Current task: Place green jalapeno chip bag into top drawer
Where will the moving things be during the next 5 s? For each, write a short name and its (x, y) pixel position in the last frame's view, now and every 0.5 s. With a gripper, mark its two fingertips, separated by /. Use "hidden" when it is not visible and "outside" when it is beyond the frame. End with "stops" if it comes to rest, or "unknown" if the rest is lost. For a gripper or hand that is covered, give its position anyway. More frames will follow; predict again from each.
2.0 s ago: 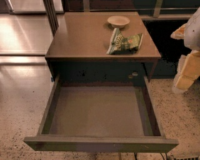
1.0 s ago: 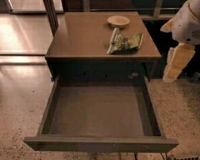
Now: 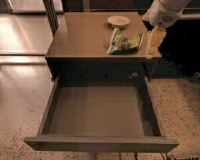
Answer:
robot gripper with yellow fingers: (149, 57)/(143, 19) (139, 56)/(133, 20) (134, 57)/(127, 23) (131, 58)/(123, 26) (125, 58)/(119, 29) (121, 58)/(117, 30) (124, 57)/(121, 29) (123, 57)/(120, 30) (120, 59)/(118, 33) (119, 58)/(117, 37) (117, 54)/(117, 45)

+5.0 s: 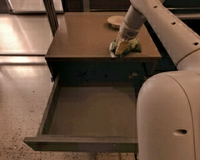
green jalapeno chip bag: (125, 47) (126, 47) (126, 47) (122, 52) (115, 62) (108, 72) (107, 75) (104, 88) (100, 97) (97, 105) (97, 108)
robot gripper with yellow fingers: (117, 54)/(117, 45) (117, 50)/(116, 44) (118, 47)/(116, 42) (113, 51)/(112, 45) (107, 59)/(106, 53) (101, 69)/(100, 63) (100, 72)/(99, 66) (96, 85)/(95, 79) (92, 95)/(92, 90) (89, 103)/(88, 98) (89, 107)/(88, 102)

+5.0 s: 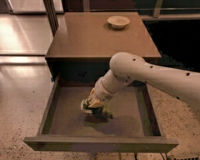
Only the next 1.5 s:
green jalapeno chip bag: (97, 108) (97, 108) (92, 113) (88, 118)
robot gripper with yellow fingers: (89, 107)/(88, 102) (89, 107)/(88, 102) (90, 110)/(88, 99) (90, 114)/(87, 97)

